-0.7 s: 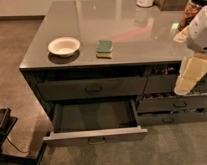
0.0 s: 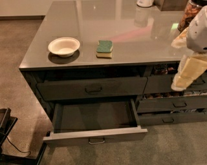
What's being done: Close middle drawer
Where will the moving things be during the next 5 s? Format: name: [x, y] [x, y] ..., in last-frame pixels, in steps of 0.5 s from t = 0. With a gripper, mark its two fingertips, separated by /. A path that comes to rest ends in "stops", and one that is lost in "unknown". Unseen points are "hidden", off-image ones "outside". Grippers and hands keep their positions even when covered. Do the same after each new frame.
robot gripper: [173, 45]/[175, 89] [158, 73]/[159, 96] [144, 100]/[143, 104] [143, 101]/[143, 104] [144, 106]/[143, 110] [139, 127]/[138, 130] [134, 141]/[133, 144] [130, 148]/[130, 151] [129, 149]/[129, 152] [126, 149]/[126, 151] [125, 148]/[125, 150]

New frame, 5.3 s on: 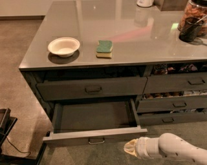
dark gray drawer with metal handle: [95, 123] [95, 123] [95, 123] [95, 123] [95, 121] [94, 117] [94, 113] [94, 109] [93, 106] stops
robot gripper: [125, 147]/[125, 150] [123, 144]/[123, 146] [121, 139]/[121, 141] [119, 136]/[118, 139] [117, 134]/[116, 136] [116, 128]/[115, 130] [114, 121]/[114, 124] [113, 116]/[112, 118] [111, 112]/[111, 114] [110, 110]/[109, 112] [109, 112]/[109, 114]

